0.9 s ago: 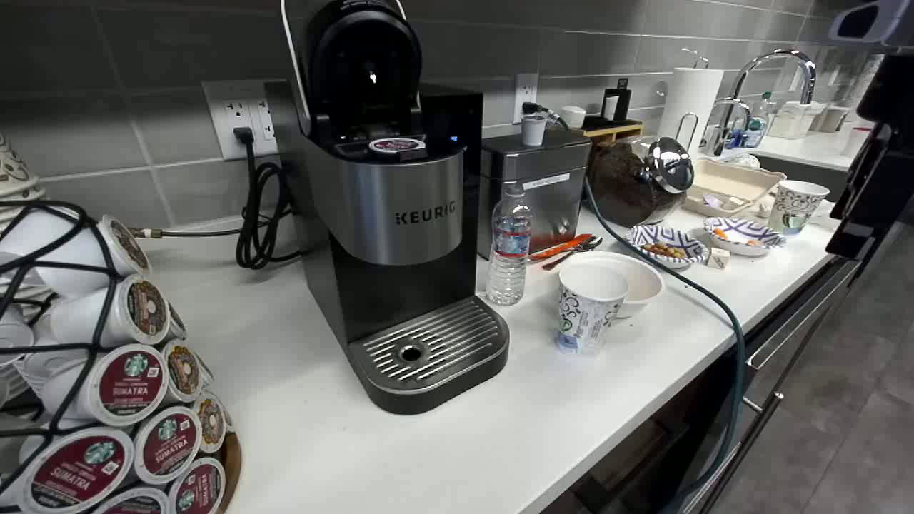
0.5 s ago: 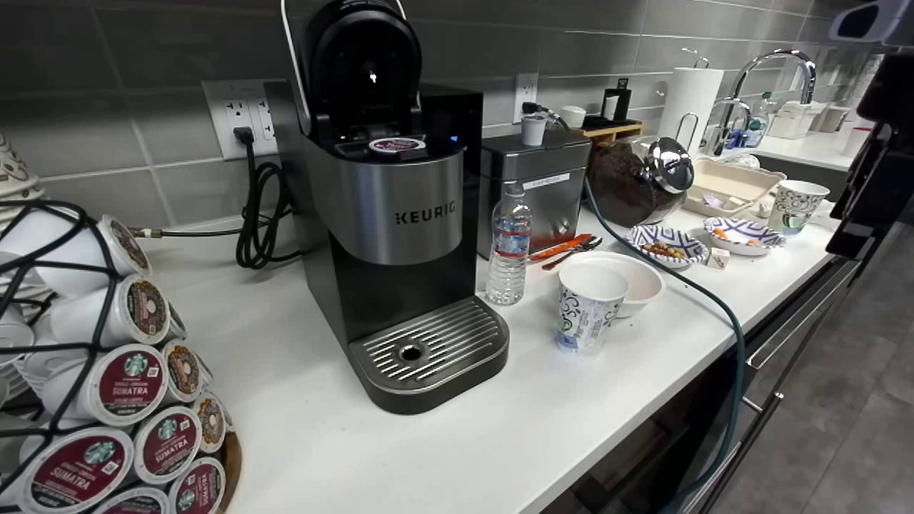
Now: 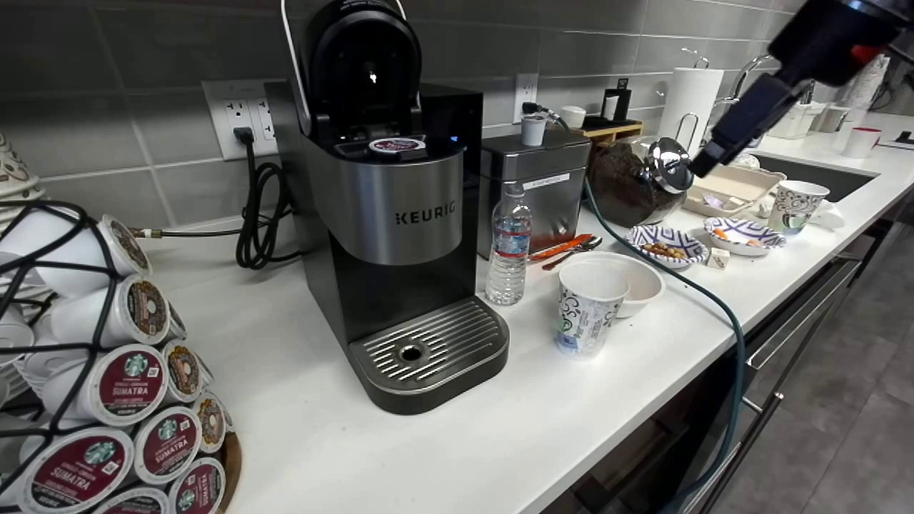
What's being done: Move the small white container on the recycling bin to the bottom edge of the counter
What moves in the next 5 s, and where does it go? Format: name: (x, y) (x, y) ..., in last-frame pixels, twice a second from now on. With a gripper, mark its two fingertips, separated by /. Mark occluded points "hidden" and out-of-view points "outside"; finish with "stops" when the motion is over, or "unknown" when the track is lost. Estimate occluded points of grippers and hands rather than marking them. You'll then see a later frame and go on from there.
small white container: (533, 130) (533, 130) (533, 130) (533, 130) (533, 130) (533, 130) (535, 130) (545, 122) (599, 136) (670, 177) (703, 220)
gripper: (721, 162)/(699, 175) (615, 95)/(586, 97) (582, 99)/(551, 100) (565, 107)/(532, 107) (557, 113)/(524, 113) (554, 120)/(521, 122) (546, 121)/(526, 122) (552, 114)/(533, 116) (604, 121)/(585, 121) (704, 172)/(680, 172) (788, 226)/(760, 225)

